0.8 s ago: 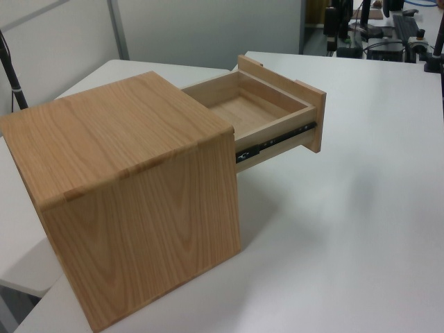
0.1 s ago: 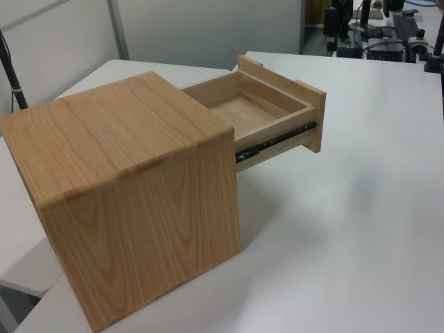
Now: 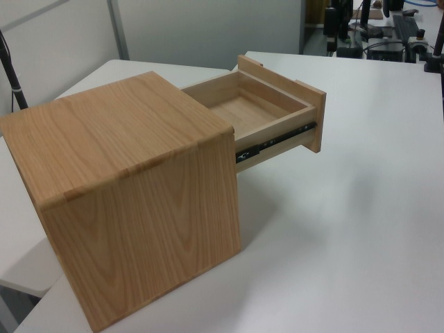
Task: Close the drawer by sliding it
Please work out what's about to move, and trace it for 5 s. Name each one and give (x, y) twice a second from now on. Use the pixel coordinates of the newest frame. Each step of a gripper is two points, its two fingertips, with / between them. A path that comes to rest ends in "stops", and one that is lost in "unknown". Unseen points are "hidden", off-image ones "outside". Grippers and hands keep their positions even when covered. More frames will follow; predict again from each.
wooden drawer: (244, 117) (244, 117) (244, 117) (244, 117) (244, 117) (244, 117) (235, 120) (205, 130) (170, 142) (149, 149) (148, 149)
gripper: (342, 39)/(332, 51) (340, 44)/(333, 53) (336, 52)/(336, 53) (319, 66)/(319, 66) (312, 81)/(312, 81) (306, 91)/(306, 91) (288, 99)/(289, 99) (264, 108)/(265, 108) (231, 117)/(231, 117) (212, 133)/(212, 133) (210, 128)/(210, 128)

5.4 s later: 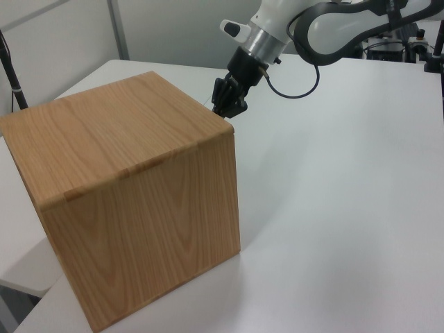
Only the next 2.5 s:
gripper: (209, 126)/(210, 126) (235, 127)/(235, 127) (283, 98)/(283, 98) (321, 66)/(321, 66) (340, 42)/(339, 44) (345, 40)/(339, 51)

